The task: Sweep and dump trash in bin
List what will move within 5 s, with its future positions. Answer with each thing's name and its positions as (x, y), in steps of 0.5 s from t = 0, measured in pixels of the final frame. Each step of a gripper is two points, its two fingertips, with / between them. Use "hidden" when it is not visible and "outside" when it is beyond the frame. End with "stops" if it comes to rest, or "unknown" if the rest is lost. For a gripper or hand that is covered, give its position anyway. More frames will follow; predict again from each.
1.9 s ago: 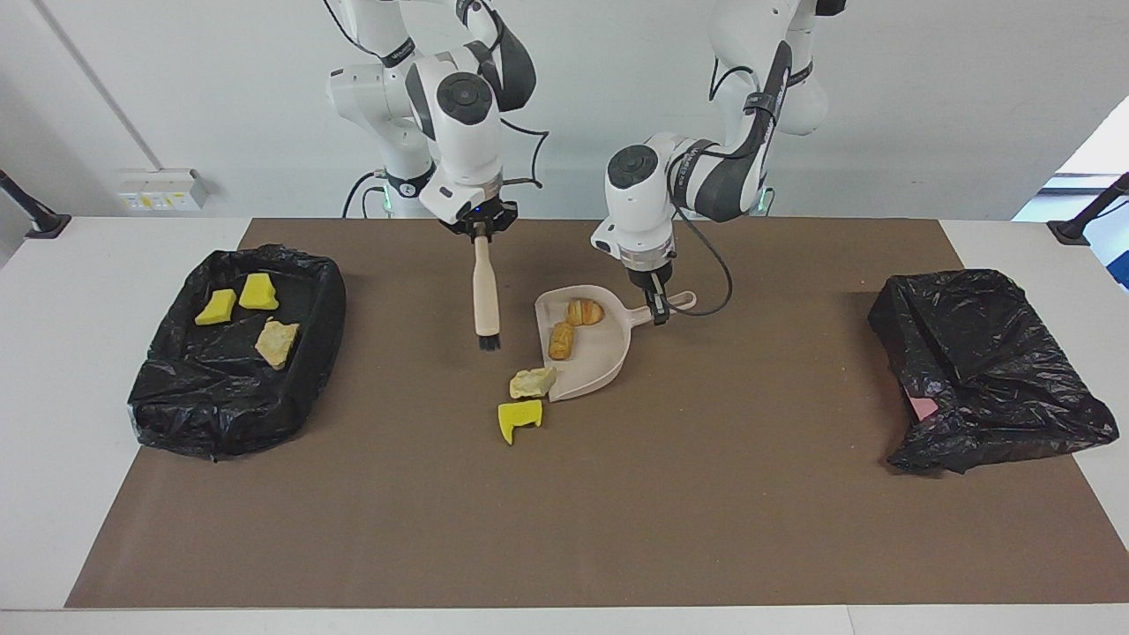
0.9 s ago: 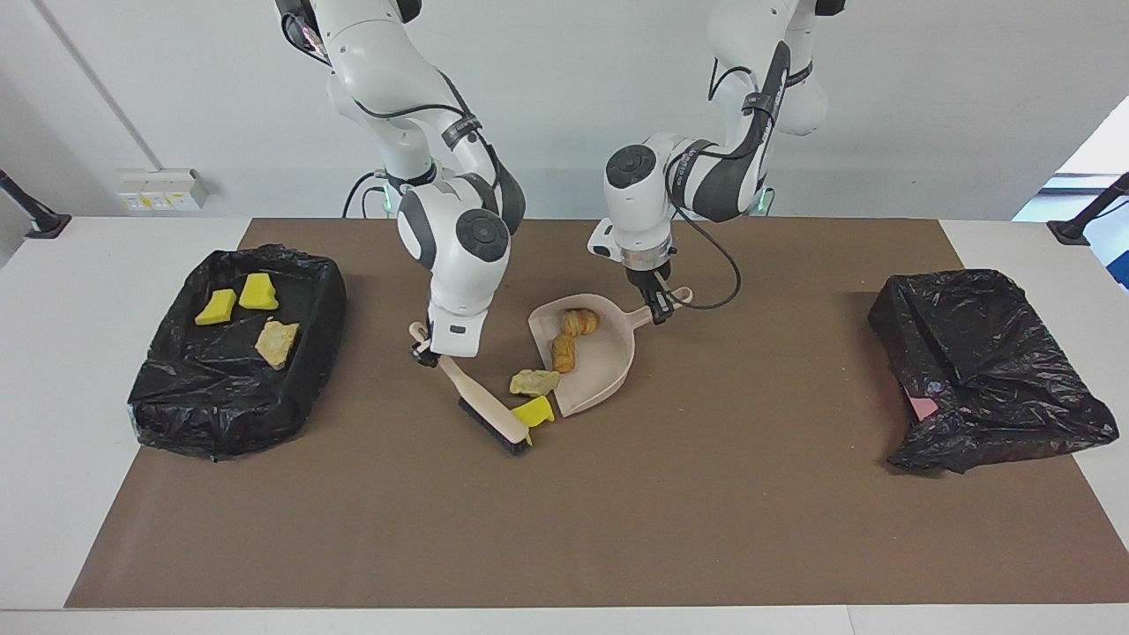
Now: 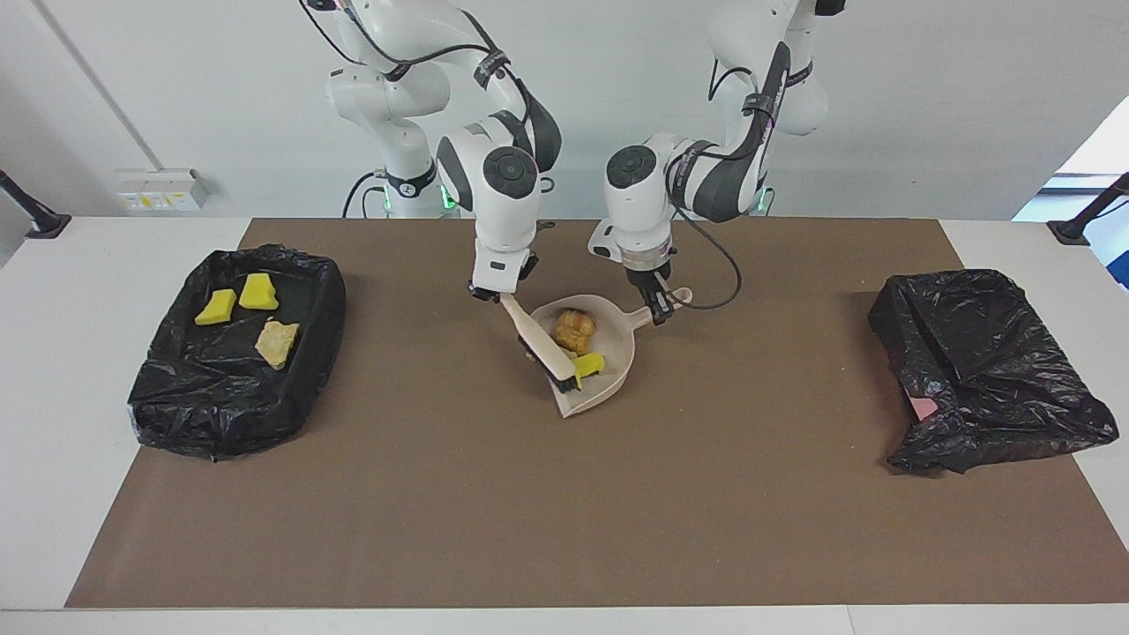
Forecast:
beige hand brush: (538, 342) (525, 343) (512, 346) (512, 347) (551, 327) (546, 315) (514, 286) (553, 253) (563, 247) stops
beige dustpan: (589, 349) (587, 350) (587, 350) (593, 347) (597, 346) (611, 348) (648, 351) (751, 338) (881, 327) (1001, 310) (1058, 305)
yellow sponge scrap: (586, 367) (579, 374) (575, 379) (582, 377) (589, 374) (600, 377) (634, 381) (737, 370) (890, 359) (1028, 340) (1076, 336)
pale bread piece: (563, 349) hidden hidden (551, 358) (576, 349) (585, 350) (611, 355) (711, 338) (853, 331) (978, 319) (1025, 305)
golden bread roll: (570, 337) (567, 341) (566, 343) (574, 337) (586, 332) (600, 338) (634, 341) (734, 327) (870, 313) (989, 298) (1037, 295)
small striped croissant: (575, 323) (574, 324) (575, 324) (584, 320) (591, 318) (605, 320) (640, 323) (734, 308) (855, 294) (962, 282) (1004, 297)
robot's left gripper: (651, 312)/(658, 324) (650, 314)/(657, 325) (649, 317)/(655, 329) (657, 321)/(661, 333) (661, 319)/(665, 332) (676, 325)/(680, 338) (709, 331)/(713, 345) (821, 321)/(827, 336) (955, 295)/(968, 309) (1070, 264)/(1089, 276) outside
robot's right gripper: (495, 299)/(506, 293) (475, 303)/(487, 297) (475, 305)/(486, 299) (480, 310)/(492, 305) (525, 286)/(536, 282) (522, 270)/(534, 266) (493, 237)/(507, 235) (543, 207)/(556, 206) (557, 212)/(568, 212) (554, 215)/(565, 215) (547, 216)/(576, 214)

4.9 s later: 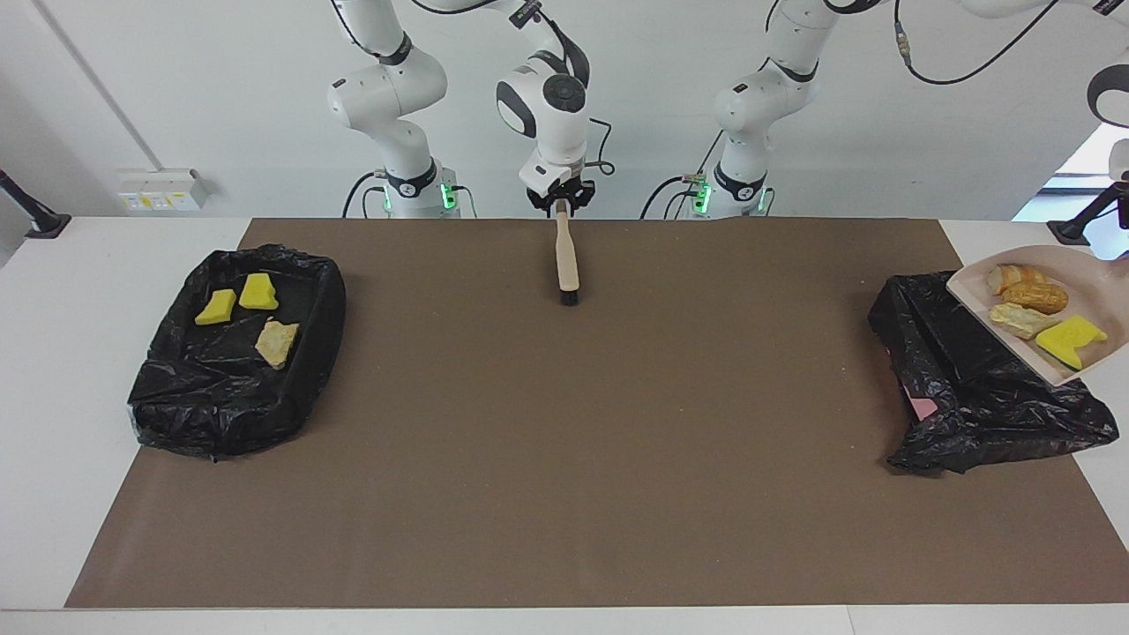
beige dustpan: (1048, 309) (1084, 295) (1093, 291) (1096, 286) (1088, 272) (992, 303) (884, 351) (778, 384) (668, 408) (601, 421) (584, 425)
yellow sponge scrap: (1069, 339) (1095, 328) (1099, 325) (1053, 340) (1035, 344) stops
pale bread piece: (1020, 319) (1038, 270) (964, 296) (960, 301) (960, 302) hidden (960, 302) stops
golden bread roll: (1034, 296) (1046, 293) (957, 321) (942, 320) (939, 319) hidden (939, 319) stops
small striped croissant: (1013, 279) (982, 345) (963, 357) (961, 358) (961, 358) hidden (961, 358) stops
robot's left gripper: outside outside outside outside outside (1081, 232)/(1099, 245) (948, 277)/(968, 287) (810, 307)/(829, 313) (673, 330)/(691, 334) (600, 346)/(617, 347) (575, 355)/(592, 356)
robot's right gripper: (550, 215)/(571, 215) (530, 238)/(574, 237) (453, 281)/(502, 287) (425, 270)/(481, 278) (358, 238)/(422, 246) (244, 204)/(314, 211) (211, 207)/(278, 213) (220, 209)/(287, 211) (221, 208)/(288, 209) (220, 186)/(287, 183) (220, 184)/(288, 181)

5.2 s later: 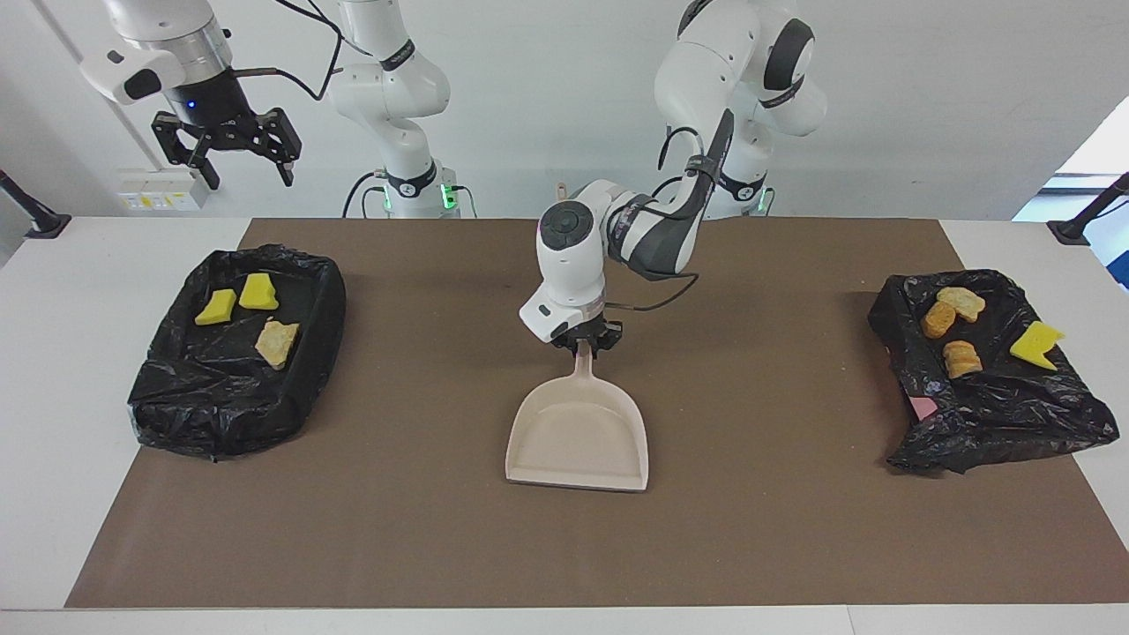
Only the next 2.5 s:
robot's left gripper: (576, 355)/(593, 356) (575, 357)/(617, 358) (673, 348)/(731, 346) (804, 281)/(871, 285) (846, 205)/(915, 211) (854, 202)/(921, 206)

